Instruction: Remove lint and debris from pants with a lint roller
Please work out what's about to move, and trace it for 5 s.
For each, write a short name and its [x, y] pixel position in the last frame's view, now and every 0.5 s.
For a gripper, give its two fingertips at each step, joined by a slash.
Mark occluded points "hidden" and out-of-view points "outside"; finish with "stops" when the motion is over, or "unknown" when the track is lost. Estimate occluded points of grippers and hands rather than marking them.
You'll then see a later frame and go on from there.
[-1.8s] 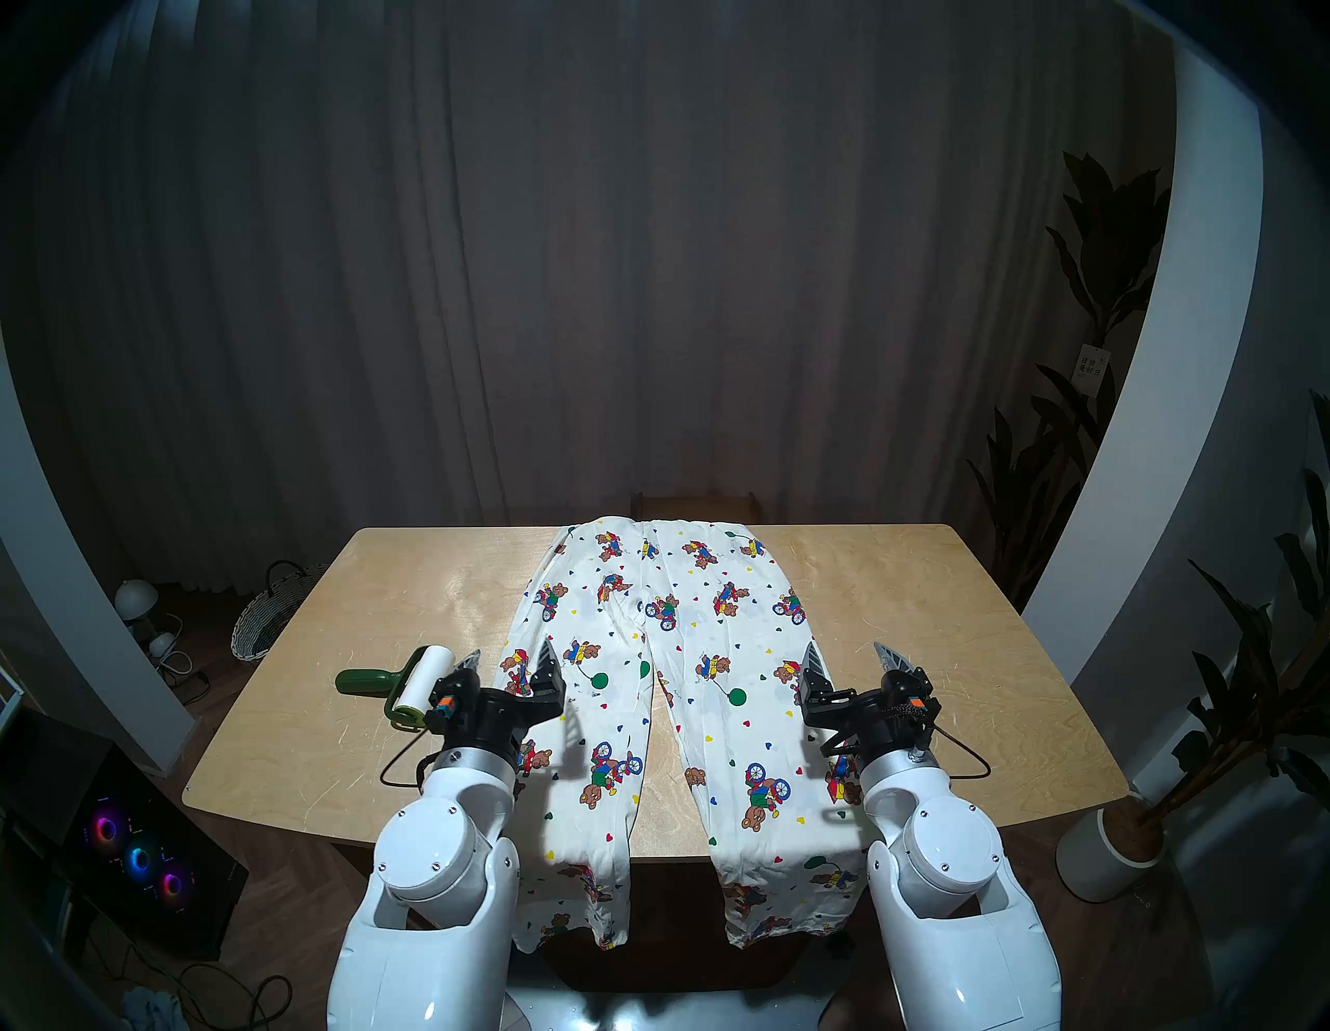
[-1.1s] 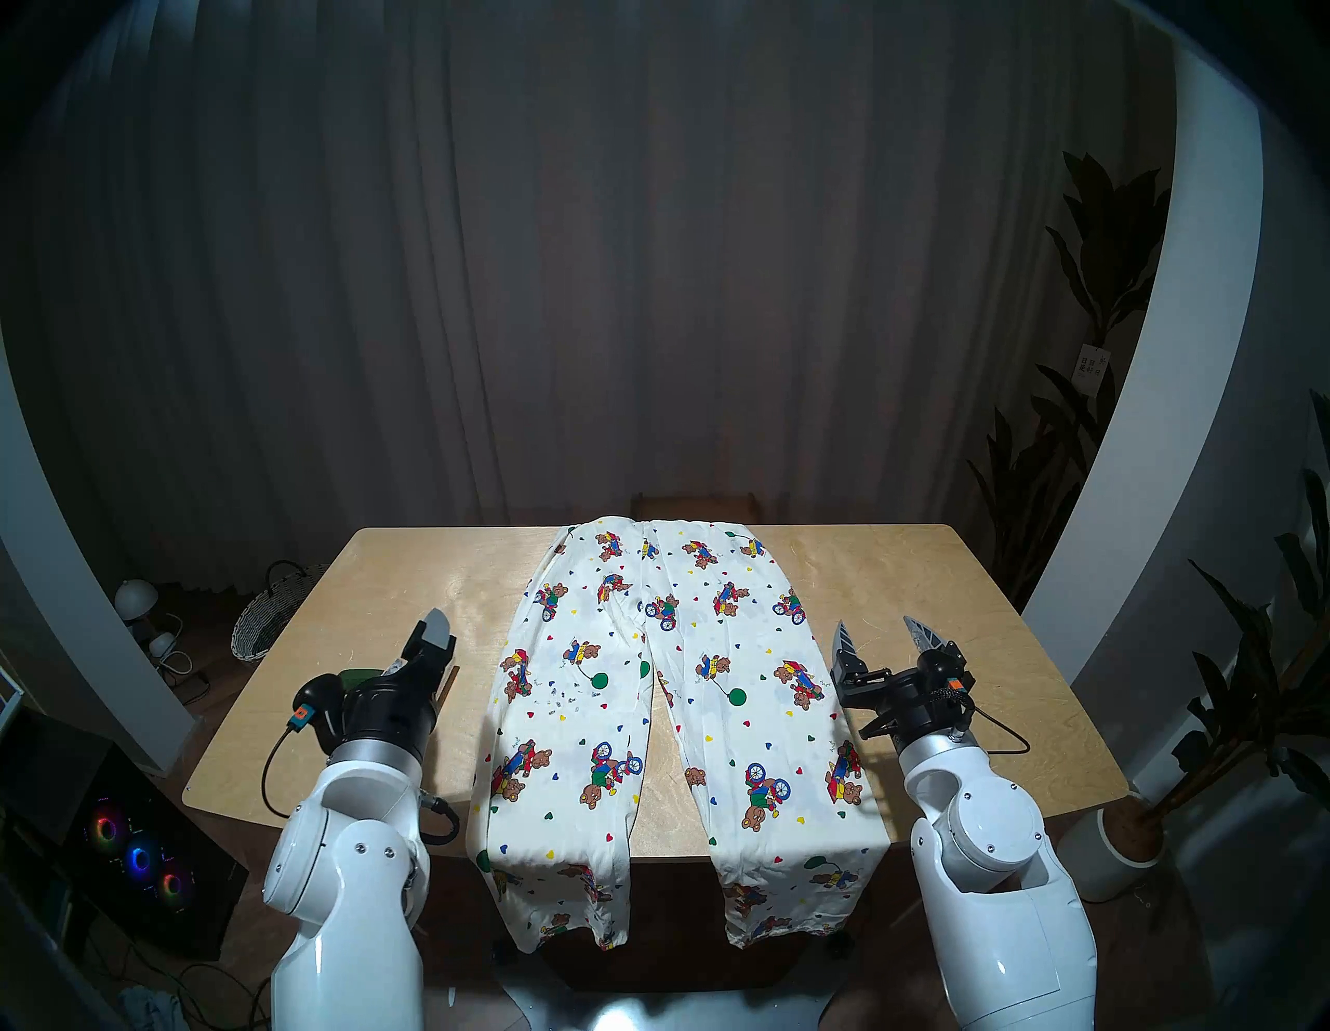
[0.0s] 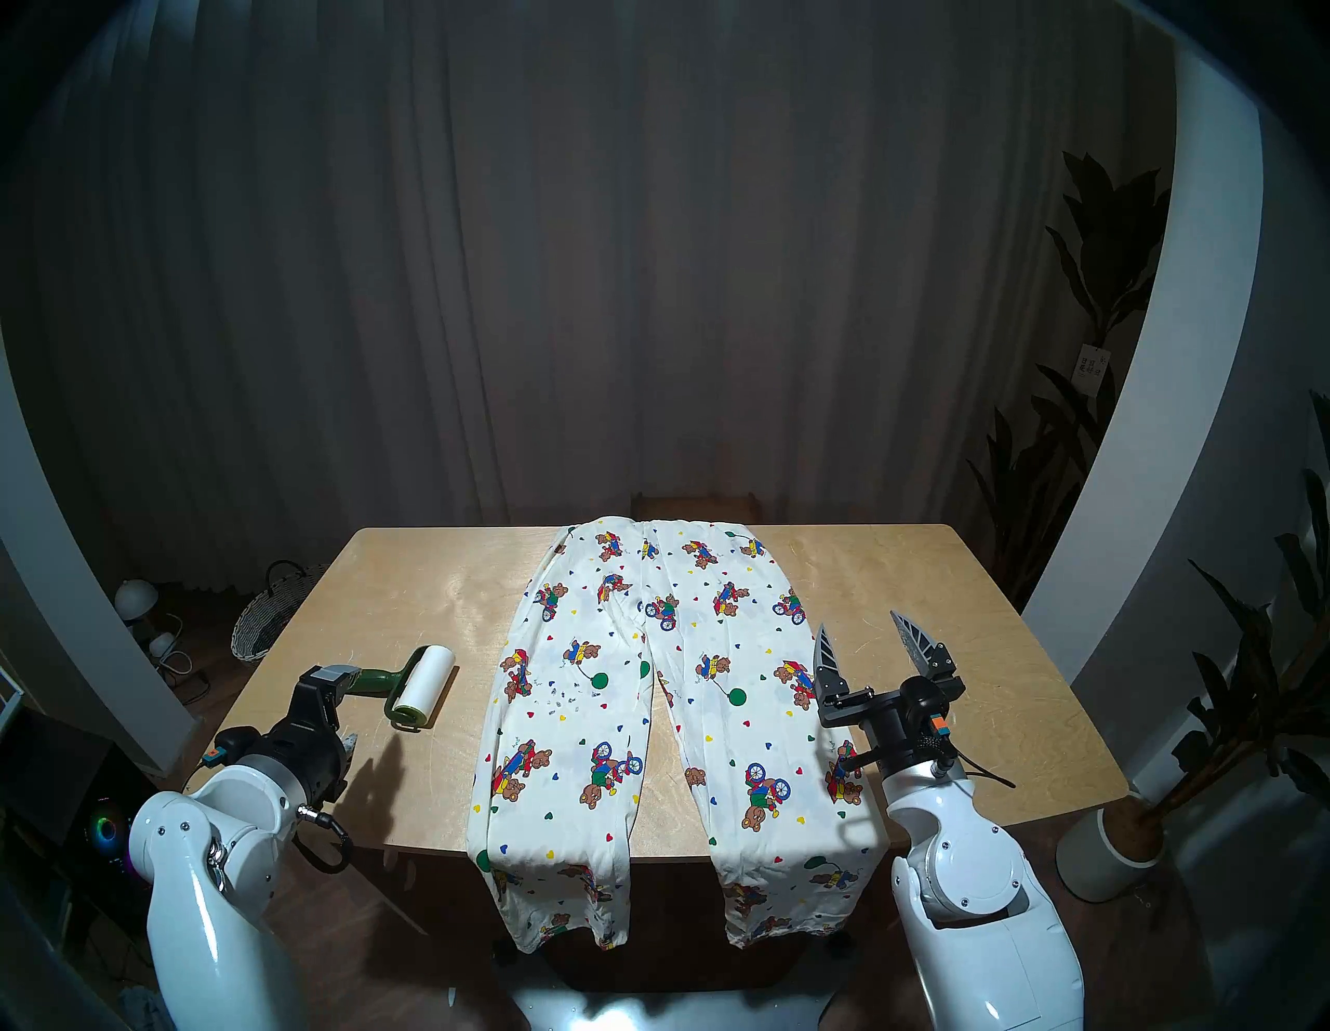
green-handled lint roller: [403, 686] [403, 686] [403, 686] [403, 686] [403, 686] [403, 686] [407, 684] [412, 682] [412, 667] [386, 682] [416, 653]
robot's left gripper: [355, 733]/[360, 673] [352, 722]/[354, 664] [355, 713]/[354, 658] [367, 715]/[367, 661] [376, 698]/[377, 647] [381, 684]/[382, 635] [386, 671]/[386, 625] [392, 664]/[391, 621] [393, 652]/[393, 635] [364, 659]/[364, 652] [395, 620]/[397, 613]
robot's right gripper: [887, 613]/[821, 625] [878, 595]/[811, 608] [880, 590]/[812, 602] [885, 595]/[816, 606] [893, 592]/[823, 602] [888, 586]/[818, 596] [884, 580]/[814, 592] [876, 575]/[806, 589] [887, 573]/[817, 585] [844, 588]/[777, 599] [760, 623]/[699, 646]

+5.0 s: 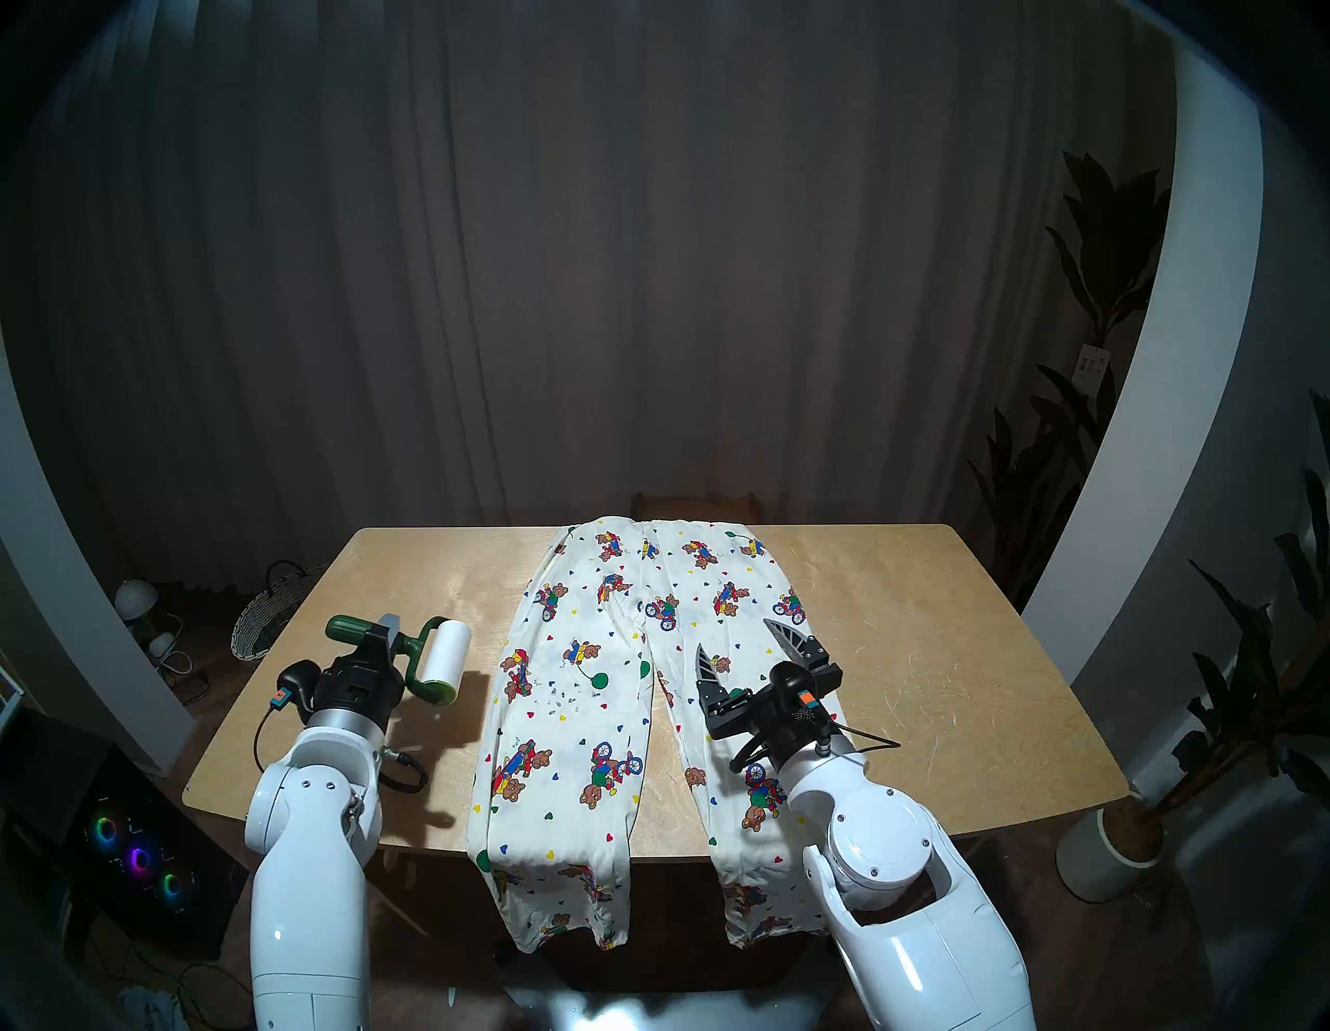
green-handled lint roller: [416, 653] [469, 645] [512, 640] [527, 645] [535, 649] [559, 644] [573, 640] [569, 631] [569, 639] [575, 649] [578, 653]
robot's left gripper: [395, 620]/[397, 613] [458, 587]/[462, 582] [499, 606]/[505, 602] [516, 599]/[524, 596] [510, 607]/[518, 604] [560, 596]/[569, 594] [566, 597]/[574, 595] [556, 582]/[564, 579] [554, 594]/[562, 592] [570, 609]/[578, 607] [573, 614]/[581, 612]
robot's right gripper: [760, 623]/[699, 646] [720, 640]/[667, 672] [699, 620]/[649, 649] [681, 624]/[633, 652] [683, 621]/[634, 649] [704, 641]/[655, 668] [709, 639]/[661, 667] [707, 630]/[659, 660] [679, 633]/[633, 665] [677, 625]/[633, 660] [677, 636]/[637, 674]

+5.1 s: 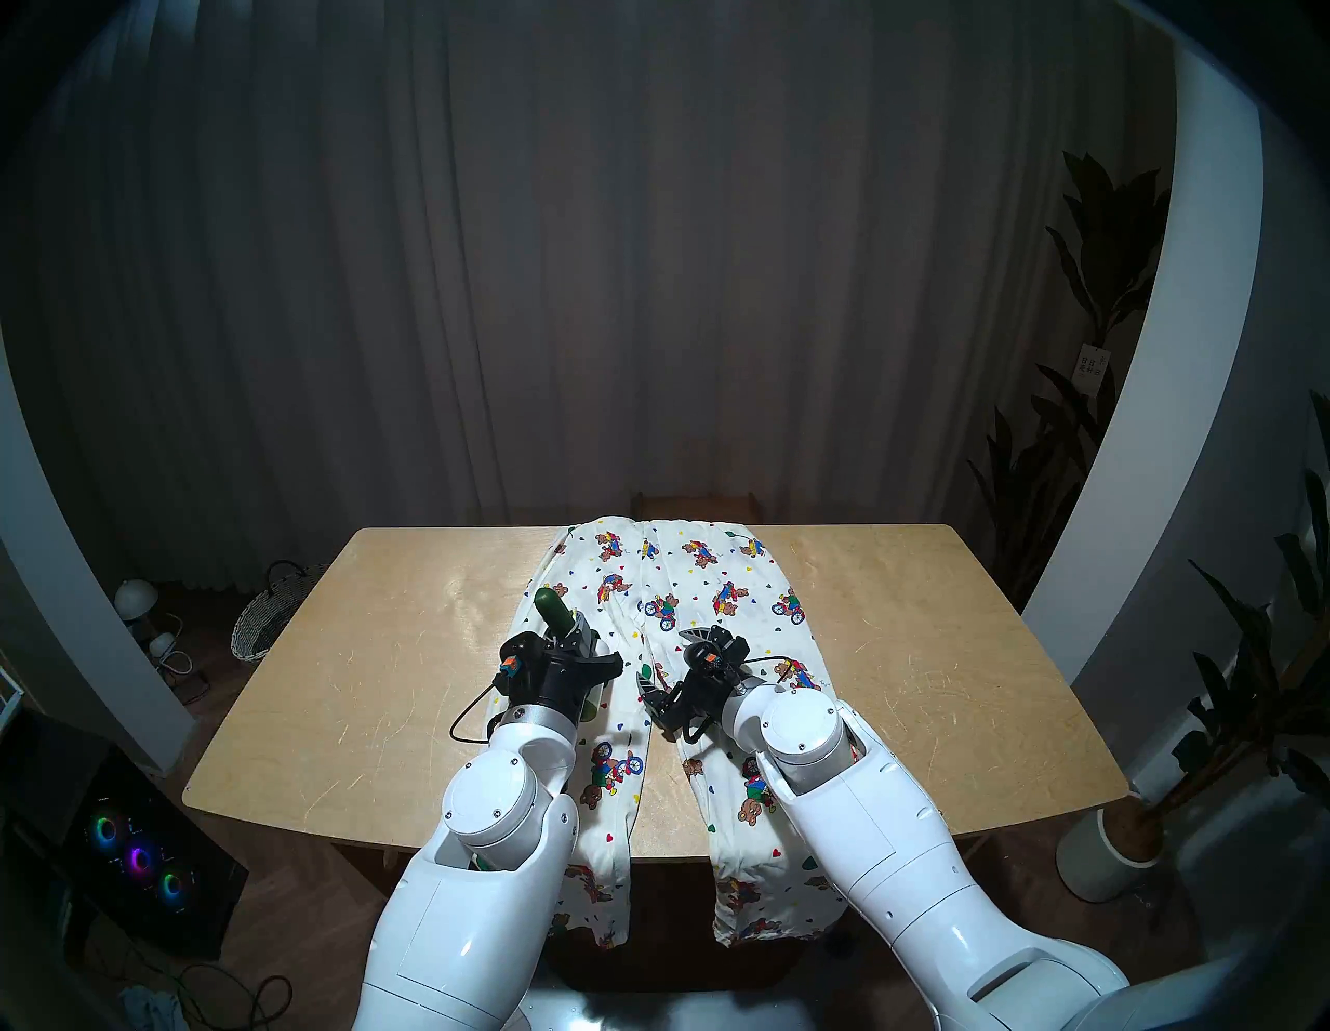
green-handled lint roller: [578, 653] [584, 655] [594, 659] [592, 663] [590, 667] [580, 670] [567, 673] [553, 678] [534, 680] [518, 676] [497, 674]
robot's left gripper: [572, 615]/[581, 613] [583, 613]/[591, 611] [595, 617]/[604, 615] [600, 625]/[608, 624] [588, 624]/[596, 623] [578, 632]/[586, 630] [563, 639]/[569, 637] [551, 646]/[557, 644] [535, 646]/[541, 643] [519, 642]/[525, 640] [497, 643]/[503, 641]

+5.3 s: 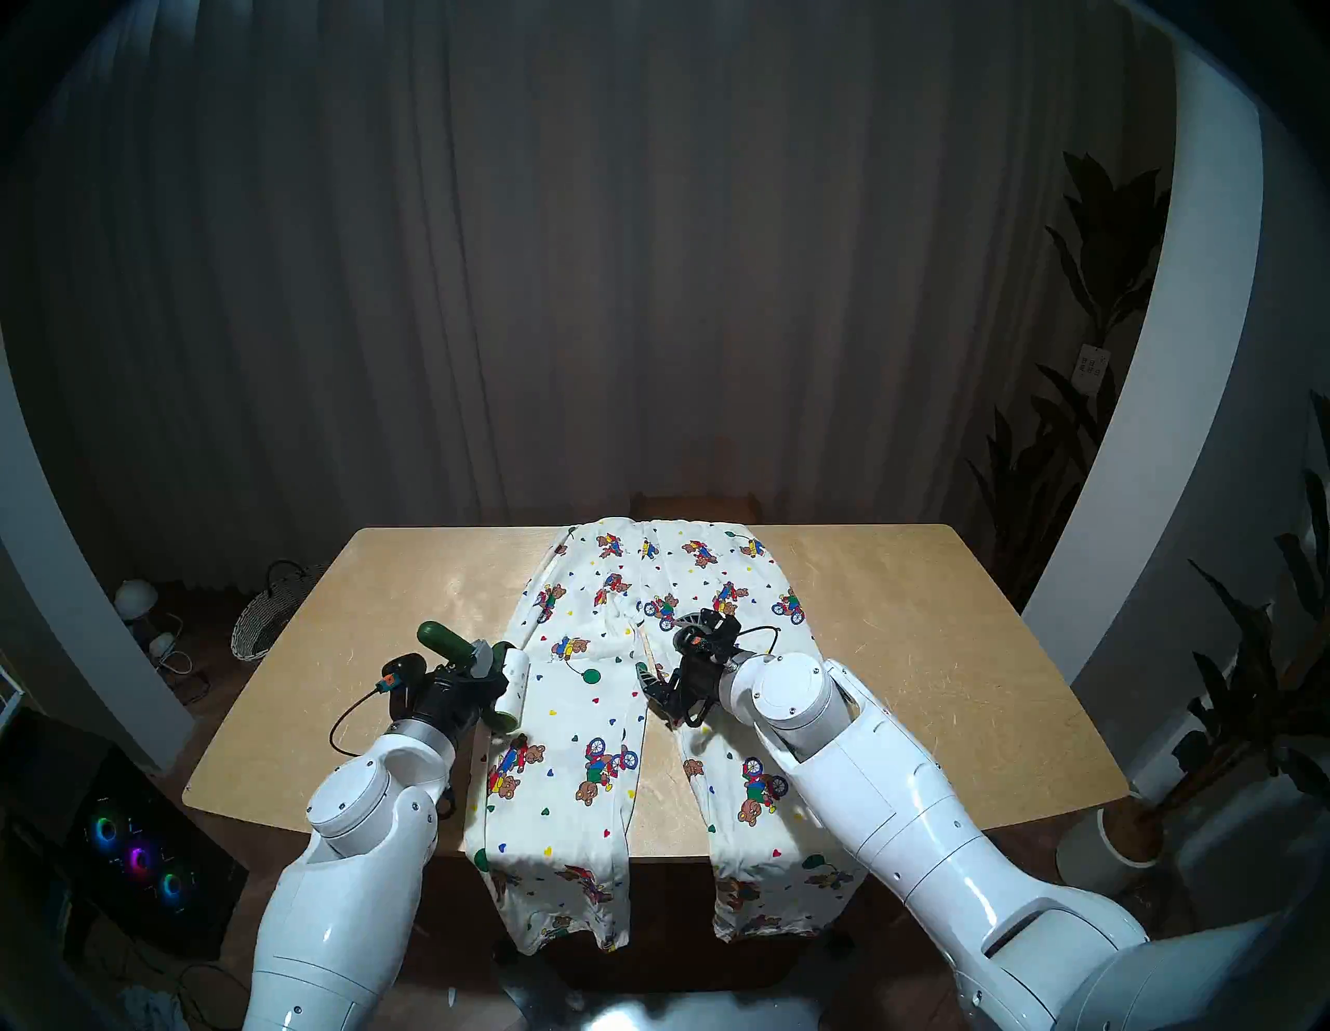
green-handled lint roller: [484, 673] [457, 675] [431, 671] [389, 647] [363, 625] [376, 629] [384, 629] [391, 620] [392, 621] stops
robot's left gripper: [482, 644]/[488, 642] [455, 647]/[461, 645] [431, 644]/[437, 642] [389, 609]/[394, 606] [349, 599]/[350, 595] [372, 611]/[372, 606] [374, 615]/[373, 609] [381, 608]/[380, 602] [376, 614]/[376, 608] [384, 622]/[384, 616] [378, 634]/[378, 628]
robot's right gripper: [671, 627]/[639, 671] [670, 628]/[639, 670] [671, 628]/[639, 670] [671, 628]/[639, 669] [679, 621]/[642, 662] [730, 500]/[679, 530] [817, 486]/[759, 506] [848, 494]/[787, 514] [861, 500]/[800, 519] [870, 497]/[808, 515] [875, 494]/[812, 512]

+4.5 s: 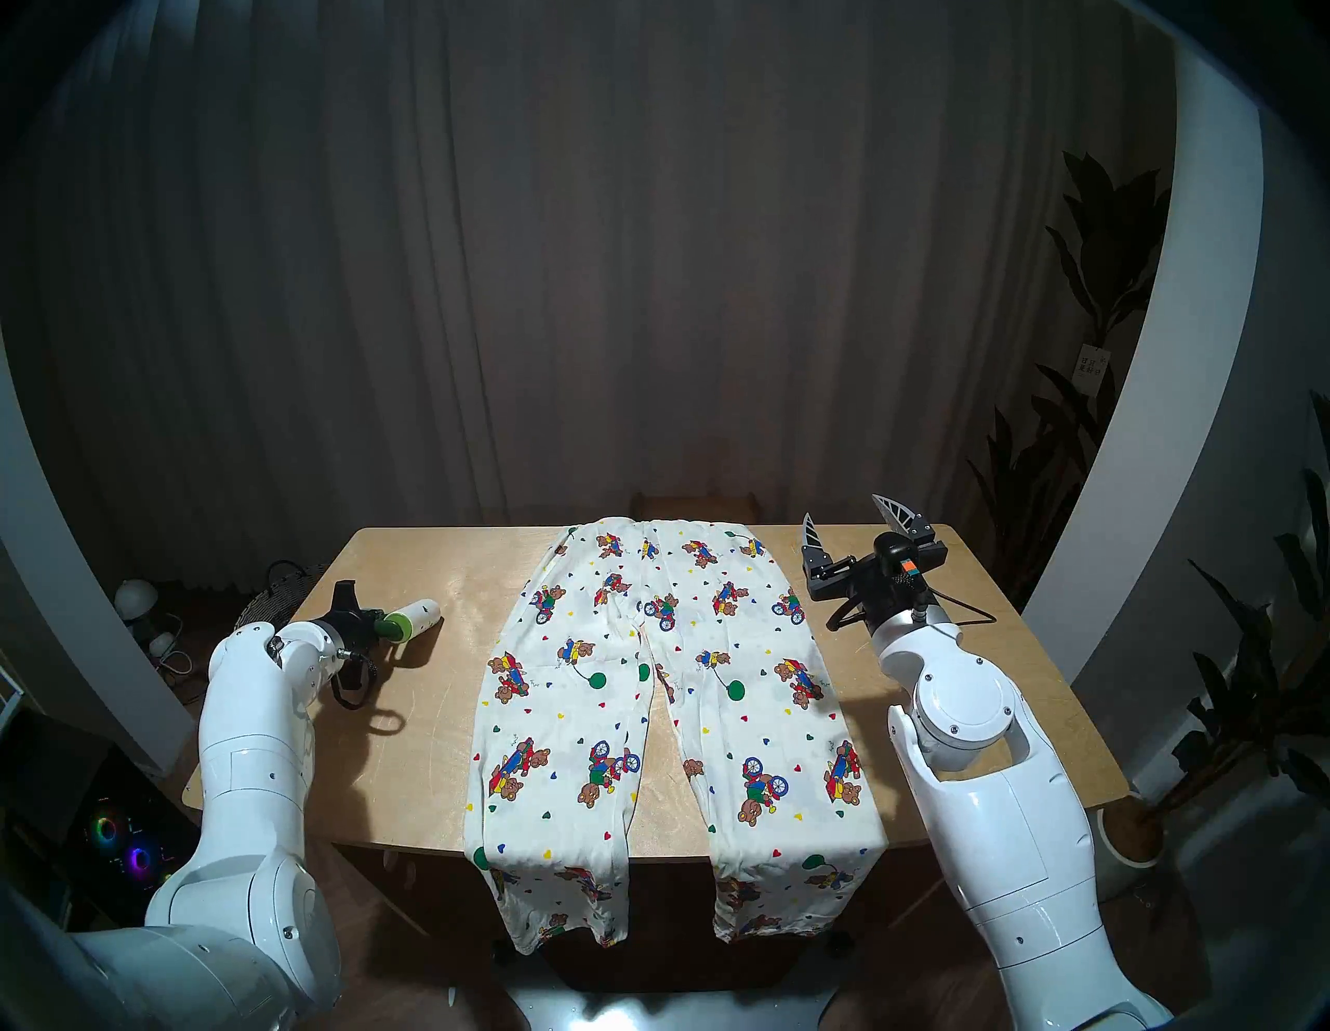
robot's left gripper: [384, 622]/[384, 616] [378, 634]/[378, 628] [370, 649]/[371, 601] [358, 662]/[363, 611] [352, 618]/[380, 573] [373, 596]/[416, 561] [385, 581]/[438, 559] [393, 550]/[453, 542] [412, 495]/[477, 501] [395, 488]/[457, 494] [396, 497]/[452, 503]
robot's right gripper: [870, 497]/[808, 515] [875, 494]/[812, 512] [874, 493]/[812, 513] [873, 493]/[812, 513] [875, 500]/[814, 518] [877, 513]/[818, 528] [876, 523]/[818, 537] [859, 542]/[804, 556] [840, 551]/[788, 566] [833, 552]/[784, 569] [841, 534]/[791, 550]

